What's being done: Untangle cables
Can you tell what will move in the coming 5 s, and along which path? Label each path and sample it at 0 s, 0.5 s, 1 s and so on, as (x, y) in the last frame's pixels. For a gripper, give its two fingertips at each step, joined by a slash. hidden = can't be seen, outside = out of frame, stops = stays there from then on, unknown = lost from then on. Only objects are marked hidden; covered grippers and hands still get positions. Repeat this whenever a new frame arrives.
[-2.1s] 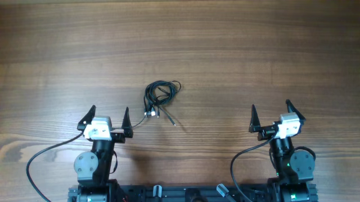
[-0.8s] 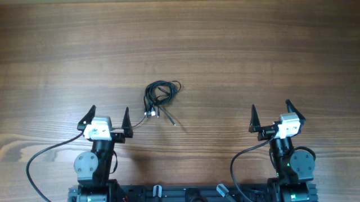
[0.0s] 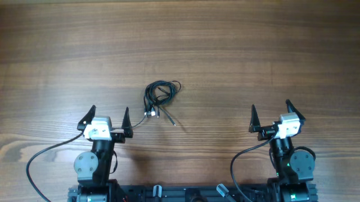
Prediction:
robot's left gripper: (96, 106)/(127, 108) (95, 105)/(126, 108) (87, 110)/(120, 110) (109, 96)/(137, 94) (128, 96)/(132, 95) (132, 100)/(153, 96) (133, 107)/(158, 101) (143, 108)/(168, 105) (157, 99)/(157, 99) (157, 107)/(159, 106) (159, 104)/(159, 104)

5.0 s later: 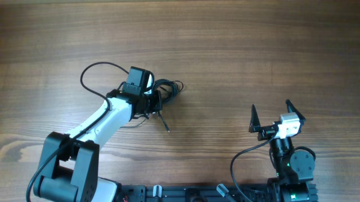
robot's left gripper: (159, 104)/(159, 104) (153, 80)/(155, 79) (147, 80)/(159, 78) (136, 89)/(162, 85) (136, 94)/(162, 90) (147, 97)/(151, 97) (150, 99)/(150, 99) (149, 88)/(149, 88) (140, 102)/(159, 98) (140, 104)/(161, 99) (151, 99)/(151, 99)

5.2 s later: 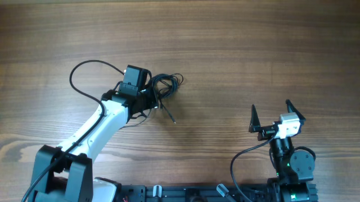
tangled black cable bundle: (161, 93) (161, 92) (161, 92) (161, 91) (161, 91) (161, 92) (160, 92) (156, 94) (154, 95) stops
robot's left gripper: (151, 99)/(151, 99) (152, 96)/(152, 96) (150, 101)/(163, 98) (118, 87)/(141, 76) (95, 100)/(115, 83) (124, 91)/(135, 83) (151, 92)/(165, 87) (145, 94)/(168, 85) stops

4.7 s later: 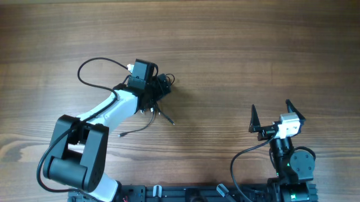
tangled black cable bundle: (154, 95) (154, 95) (153, 95) (157, 95) (164, 92) (171, 90) (171, 90) (168, 90) (166, 90) (171, 69) (164, 81)
robot's left gripper: (145, 94)/(167, 85) (145, 91)/(167, 82) (117, 69)/(130, 59) (138, 91)/(145, 87) (155, 94)/(155, 94) (168, 79)/(168, 79) (156, 85)/(167, 86) (158, 77)/(166, 77) (159, 83)/(163, 83) (171, 60)/(171, 60) (162, 68)/(162, 68)
robot's right gripper: (254, 105)/(286, 100) (254, 105)/(286, 100) (254, 105)/(286, 100) (254, 105)/(286, 100) (238, 114)/(267, 99) (234, 78)/(257, 69) (200, 79)/(208, 81) (206, 72)/(212, 74) (205, 73)/(218, 76) (198, 73)/(205, 70) (190, 78)/(196, 71)

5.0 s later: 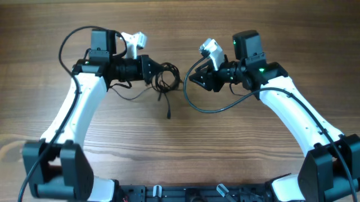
tangled black cable bundle: (164, 81) (163, 84) (165, 83) (164, 86) (165, 100) (165, 102) (165, 104) (166, 103) (167, 101) (167, 96) (169, 89)
robot's left gripper: (162, 68)/(162, 68) (158, 72)/(158, 72) (164, 70)/(164, 69) (163, 71)/(163, 71) (156, 74)/(160, 73) (174, 90)/(175, 91) (169, 92)/(169, 92) (170, 89)/(170, 89) (171, 86)/(171, 86) (166, 83)/(166, 83) (164, 77)/(164, 77)
robot's right gripper: (190, 78)/(196, 71) (176, 81)/(182, 72) (173, 80)/(179, 70) (171, 84)/(172, 83) (175, 97)/(175, 96) (175, 98)/(176, 97) (172, 93)/(176, 89) (177, 88)/(179, 83) (175, 89)/(178, 83) (174, 85)/(174, 84) (175, 72)/(175, 71)

